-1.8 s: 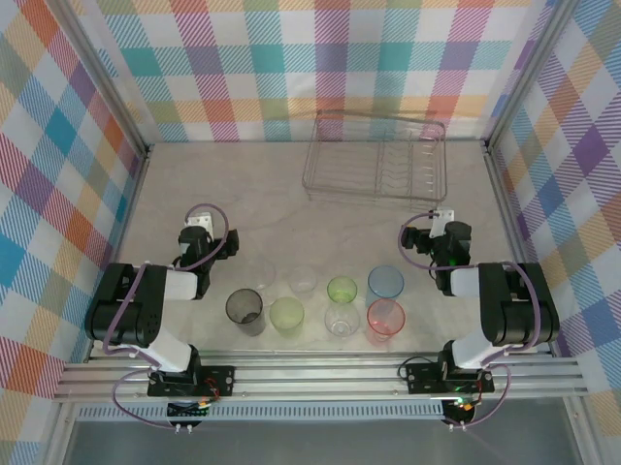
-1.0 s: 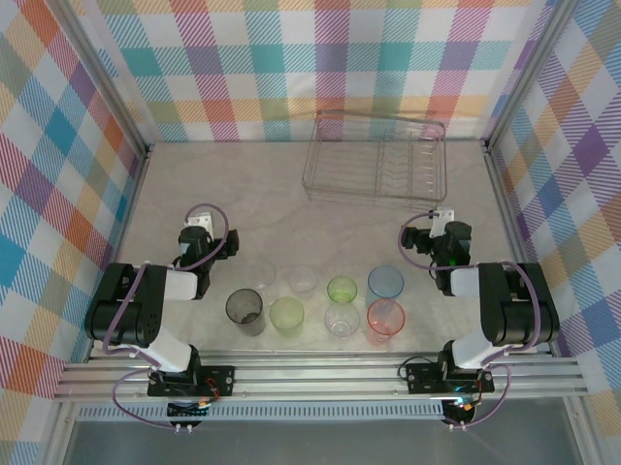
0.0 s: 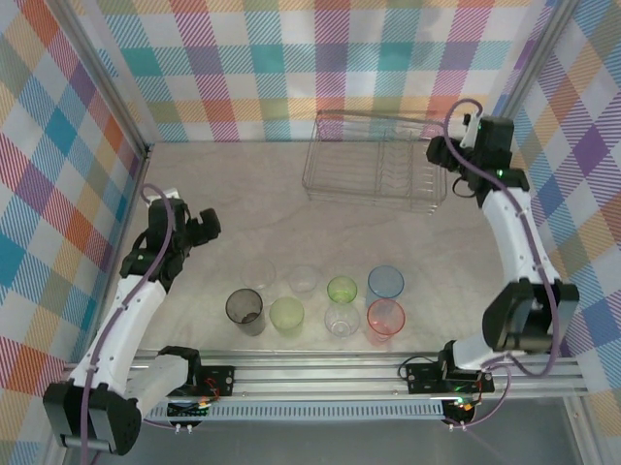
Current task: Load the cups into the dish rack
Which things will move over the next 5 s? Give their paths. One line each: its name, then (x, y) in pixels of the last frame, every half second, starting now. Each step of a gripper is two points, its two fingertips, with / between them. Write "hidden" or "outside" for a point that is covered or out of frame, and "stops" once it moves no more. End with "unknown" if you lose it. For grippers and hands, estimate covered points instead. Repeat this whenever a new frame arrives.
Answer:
wire dish rack: (376, 161) (376, 161) (376, 161) (375, 161) (363, 173) (346, 195) (329, 217) (325, 221) stops
robot's left gripper: (171, 228)/(208, 217) (179, 254)/(214, 245) (187, 260)/(220, 251) (189, 262)/(222, 252) stops
robot's right gripper: (433, 147)/(455, 153) (431, 173)/(450, 180) (432, 172)/(449, 178) (435, 183)/(441, 185) (427, 203)/(427, 203) (408, 230)/(409, 231) (397, 248)/(399, 248) (392, 247)/(408, 250) (401, 254)/(416, 257) (393, 276)/(406, 278) (396, 281)/(403, 282)

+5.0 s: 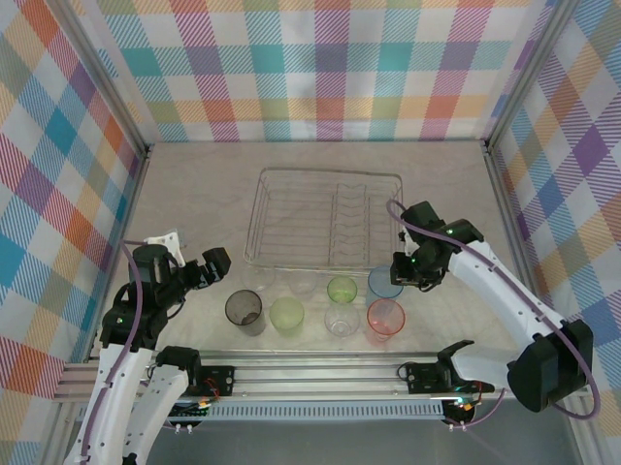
blue plastic cup: (384, 288) (397, 278) (410, 269) (393, 250) (356, 225) (319, 199) (305, 189) (306, 192) (296, 189) (278, 184) (274, 196)
robot's left gripper: (193, 263)/(224, 253) (193, 264)/(225, 254) (194, 264)/(225, 254) (216, 236)/(241, 223) (262, 211)/(275, 207) (282, 198)/(293, 199) (288, 195)/(296, 197) (294, 200)/(301, 200) (264, 203)/(283, 195) (254, 178)/(280, 178) (256, 192)/(279, 193)
robot's right gripper: (396, 281)/(403, 282) (400, 284)/(403, 284) (421, 280)/(423, 280) (418, 215)/(420, 215) (355, 168)/(355, 169) (339, 177)/(339, 177) (324, 191)/(324, 191) (319, 190)/(321, 195) (359, 207)/(387, 211) (404, 237)/(443, 236) (411, 255)/(450, 253)

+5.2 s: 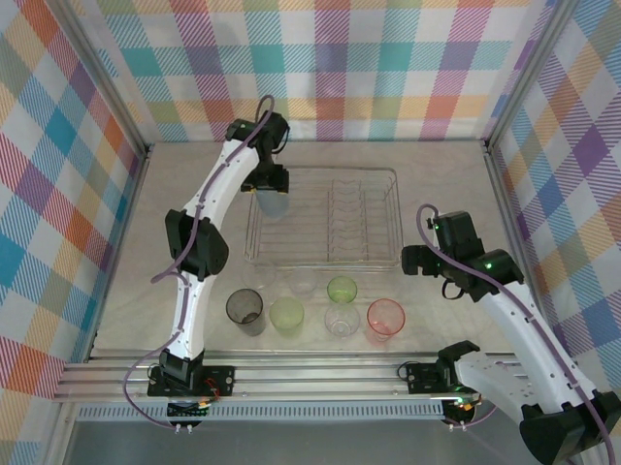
pink plastic cup: (385, 321) (385, 321) (385, 321) (385, 321) (385, 321) (385, 321) (385, 321) (385, 321) (385, 321) (385, 321) (392, 305)
robot's left gripper: (256, 191)/(279, 192) (258, 186)/(281, 188) (258, 185)/(280, 186) (257, 185)/(279, 185) (256, 190)/(278, 190) (255, 187)/(283, 187) (253, 180)/(286, 181) (229, 169)/(267, 166) (242, 208)/(275, 204) (245, 212)/(277, 208) (244, 214)/(276, 210)
robot's right gripper: (410, 257)/(449, 255) (405, 258)/(443, 255) (400, 259)/(437, 257) (400, 259)/(437, 257) (398, 260)/(434, 258) (397, 261)/(433, 259) (396, 263)/(431, 261) (408, 280)/(433, 285) (401, 320)/(422, 325) (391, 316)/(408, 318) (400, 317)/(408, 318)

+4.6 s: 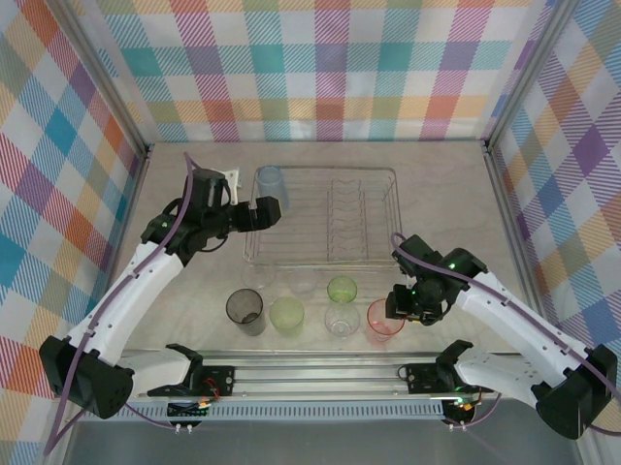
pink plastic cup: (385, 321) (394, 300) (402, 280) (390, 257) (364, 232) (338, 208) (328, 203) (329, 210) (320, 209) (296, 201) (277, 216)
robot's left gripper: (245, 213)/(277, 209) (244, 215)/(276, 211) (244, 219)/(276, 214) (279, 210)/(301, 207) (304, 204)/(318, 207) (312, 206)/(322, 212) (313, 207)/(321, 212) (313, 205)/(322, 212) (312, 210)/(321, 215) (266, 203)/(290, 201) (254, 216)/(280, 220)
robot's right gripper: (392, 316)/(408, 318) (402, 318)/(407, 318) (420, 299)/(420, 299) (392, 223)/(392, 223) (360, 195)/(361, 195) (352, 202)/(352, 202) (350, 206)/(350, 206) (349, 216)/(349, 216) (348, 210)/(351, 219) (381, 219)/(407, 226) (391, 235)/(422, 240)

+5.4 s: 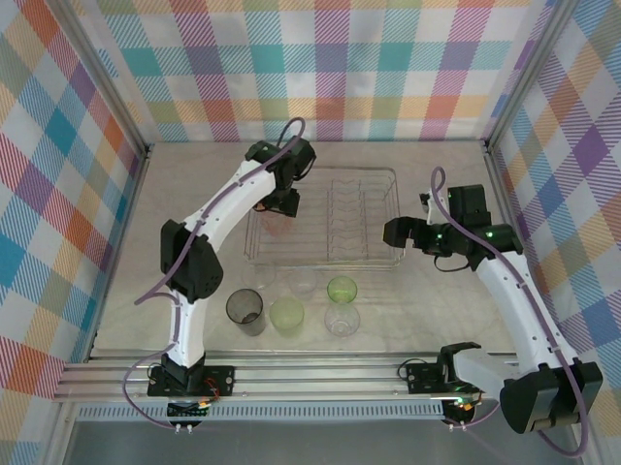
frosted pale green cup: (287, 316) (287, 316) (287, 316) (287, 316) (287, 316) (287, 316) (287, 316) (287, 316) (287, 316) (287, 316) (302, 315)
robot's left gripper: (260, 205)/(284, 212) (261, 203)/(284, 210) (253, 200)/(276, 207) (250, 201)/(278, 208) (241, 201)/(275, 208) (233, 194)/(270, 197) (201, 217)/(241, 211) (179, 247)/(215, 230) (178, 253)/(213, 235) stops
robot's right gripper: (386, 234)/(414, 240) (384, 233)/(412, 239) (382, 235)/(409, 240) (380, 241)/(406, 247) (371, 258)/(396, 263) (343, 285)/(372, 284) (306, 302)/(333, 294) (290, 312)/(311, 304) (296, 313)/(307, 308) (301, 312)/(304, 310) (312, 313)/(312, 313)

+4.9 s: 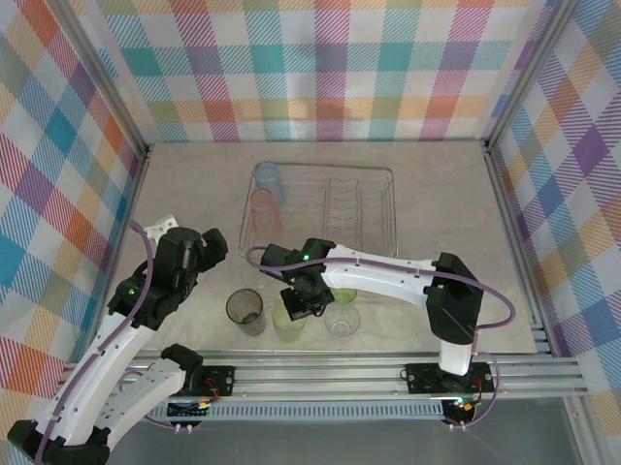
frosted pale green cup: (289, 320) (339, 301) (332, 233) (325, 215) (315, 219) (299, 213) (283, 211) (272, 222) (265, 229) (260, 239) (257, 242)
robot's left gripper: (177, 254)/(212, 236) (190, 248)/(224, 232) (269, 218)/(287, 216) (297, 221)/(308, 227) (310, 224)/(317, 233) (305, 227)/(312, 234) (252, 204)/(275, 204) (253, 221)/(277, 225) (260, 232)/(283, 237) (249, 239)/(271, 244) (246, 242)/(269, 247)
robot's right gripper: (305, 312)/(305, 312) (359, 297)/(359, 297) (359, 229)/(359, 229) (347, 214)/(347, 214) (333, 220)/(333, 220) (331, 222)/(332, 224) (359, 222)/(383, 229) (374, 241)/(405, 248) (375, 246)/(406, 253) stops

